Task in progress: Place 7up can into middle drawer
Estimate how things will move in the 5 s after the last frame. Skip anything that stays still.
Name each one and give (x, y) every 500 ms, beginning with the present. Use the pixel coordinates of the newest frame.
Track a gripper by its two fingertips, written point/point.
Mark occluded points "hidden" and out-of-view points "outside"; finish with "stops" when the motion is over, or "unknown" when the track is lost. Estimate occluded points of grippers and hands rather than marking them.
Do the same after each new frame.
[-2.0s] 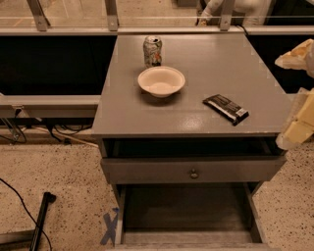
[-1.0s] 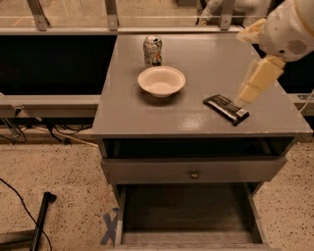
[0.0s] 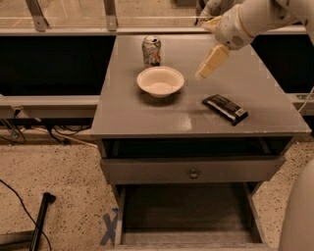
7up soda can: (153, 52) (153, 52) (153, 52) (153, 52) (152, 52) (151, 52) (151, 52) (148, 35) (152, 25) (159, 19) (167, 13)
robot gripper with yellow fingers: (197, 78)/(202, 26) (188, 76)/(198, 27) (166, 63)/(189, 22) (153, 57)/(180, 25) (144, 52)/(167, 30) (138, 49)/(151, 36) (136, 48)/(146, 38) (134, 29)/(143, 16) (137, 17)/(146, 6) (142, 8)/(152, 3) (147, 0)/(158, 0)

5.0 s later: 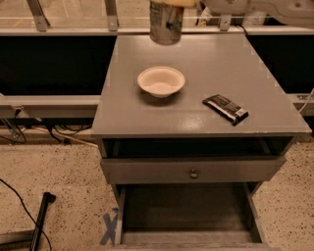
7up soda can: (167, 13) (174, 41) (181, 70) (188, 104) (196, 149) (205, 156) (206, 161) (205, 184) (207, 196) (208, 201) (209, 206)
robot gripper with yellow fingers: (147, 0)/(158, 0) (154, 30)/(166, 23) (161, 61)/(173, 46) (169, 96)/(181, 76) (180, 143)/(189, 123) (191, 153)/(199, 130) (190, 161)/(198, 137) (190, 192)/(196, 167) (193, 204)/(197, 180) (195, 209)/(199, 187) (197, 214)/(201, 193)

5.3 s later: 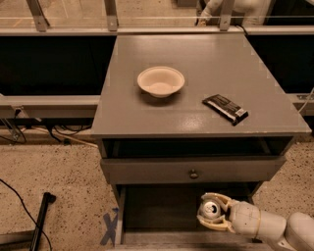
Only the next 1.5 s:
7up soda can: (210, 210) (210, 217) (211, 223) (212, 228)
robot gripper with yellow fingers: (198, 217)/(203, 197) (199, 227)/(209, 197) (200, 238)/(216, 196) (200, 245)/(220, 196)

